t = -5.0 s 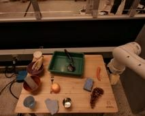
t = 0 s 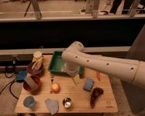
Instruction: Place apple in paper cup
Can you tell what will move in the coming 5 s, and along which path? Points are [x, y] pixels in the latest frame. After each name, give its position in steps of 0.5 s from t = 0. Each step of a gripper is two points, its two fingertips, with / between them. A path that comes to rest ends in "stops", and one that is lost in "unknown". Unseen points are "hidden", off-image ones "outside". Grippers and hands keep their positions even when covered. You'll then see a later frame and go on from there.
robot's right gripper: [76, 85]/[64, 73] [71, 87]/[58, 76] [65, 89]/[52, 78] [62, 91]/[50, 81] [61, 92]/[48, 84] [60, 94]/[48, 85] [60, 94]/[47, 86] [58, 90]/[48, 84] [58, 91]/[49, 85] [58, 90]/[49, 84] [61, 91]/[49, 84]

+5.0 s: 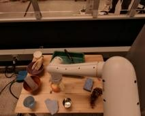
orange-red apple: [56, 88] [55, 85] [54, 82] [53, 79] [52, 76] [52, 73] [51, 71] [50, 68] [49, 65] [48, 62] [48, 59]
robot's right gripper: [61, 91]/[49, 84] [62, 91]/[50, 84] [59, 89]/[53, 85] [57, 85]/[55, 84] [57, 81]/[56, 79] [58, 74]/[56, 73] [56, 69]/[55, 68] [55, 66]/[53, 65] [52, 64]/[50, 63] [50, 61]/[48, 60] [49, 60]/[47, 59]

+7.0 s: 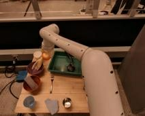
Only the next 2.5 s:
orange-red apple: [46, 56] [46, 55] [46, 53] [44, 52] [42, 51] [41, 51]
robot's right gripper: [47, 57]/[45, 56] [47, 56]/[45, 55] [46, 54]/[45, 53] [44, 53]/[43, 51] [43, 52]/[42, 50] [42, 51]/[40, 50]

